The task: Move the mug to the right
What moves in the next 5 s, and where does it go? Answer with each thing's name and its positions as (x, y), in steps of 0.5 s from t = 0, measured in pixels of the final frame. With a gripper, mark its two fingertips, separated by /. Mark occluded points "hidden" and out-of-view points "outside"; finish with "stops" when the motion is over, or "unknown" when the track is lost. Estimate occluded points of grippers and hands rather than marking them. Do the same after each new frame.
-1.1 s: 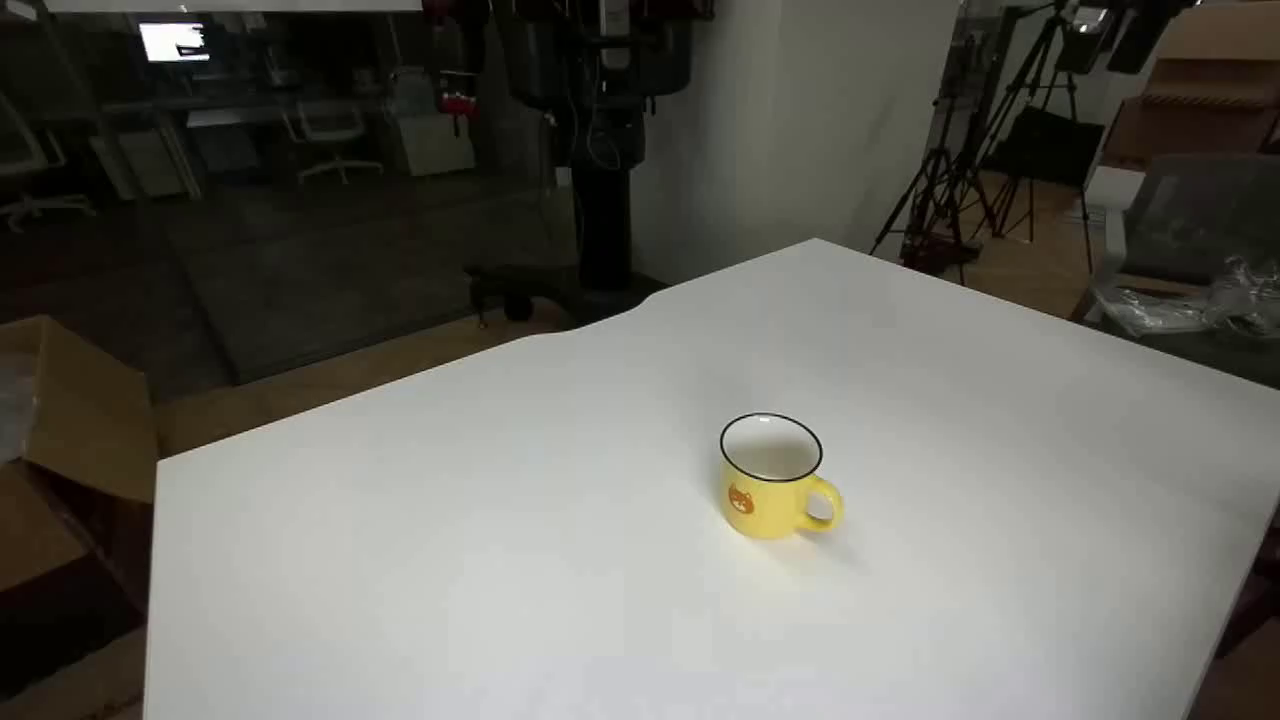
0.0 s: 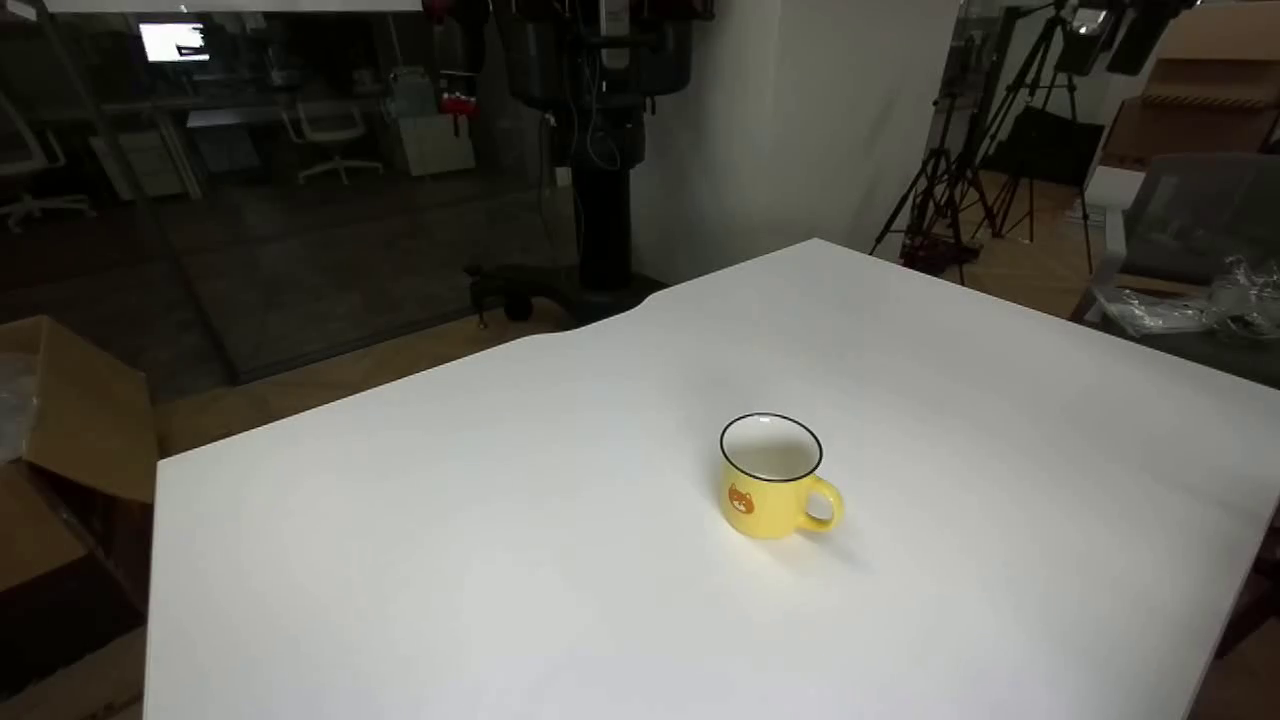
gripper: (1120, 68)/(1074, 69) (1038, 81)/(987, 88) (966, 215)/(922, 231) (907, 291)/(877, 329) (894, 306)/(868, 346) (865, 362)/(848, 411) (858, 375)/(842, 427) (800, 381)/(759, 417) (798, 391)/(747, 419) (834, 410)/(778, 438) (846, 434)/(803, 455)

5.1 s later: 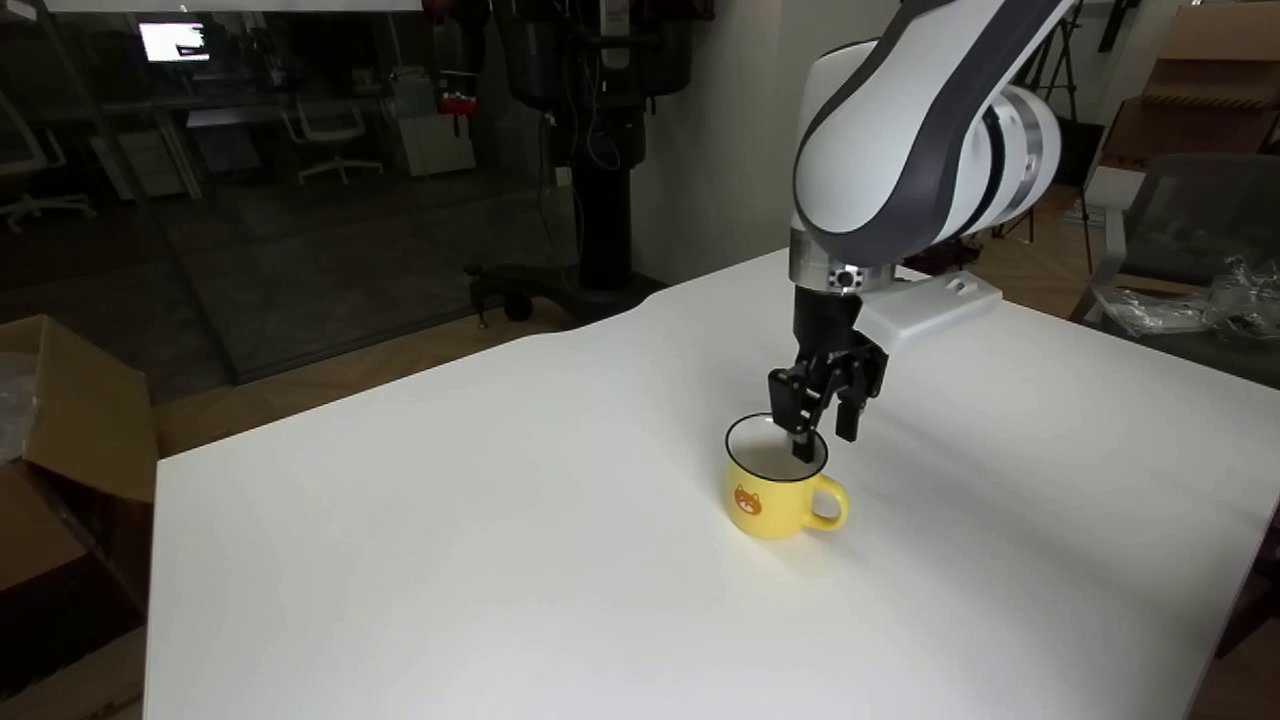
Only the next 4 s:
yellow mug with bear print: (780, 476) (786, 478) (786, 482) (779, 459) (792, 402) (820, 371) (814, 368) stops
gripper: (843, 436)/(804, 456) (814, 456)/(806, 461) (810, 457)/(803, 461) (803, 447)/(795, 450) (827, 383)/(819, 384) (866, 373)/(857, 372) (851, 373)/(842, 370) (845, 370)/(815, 354) (853, 351)/(793, 318)

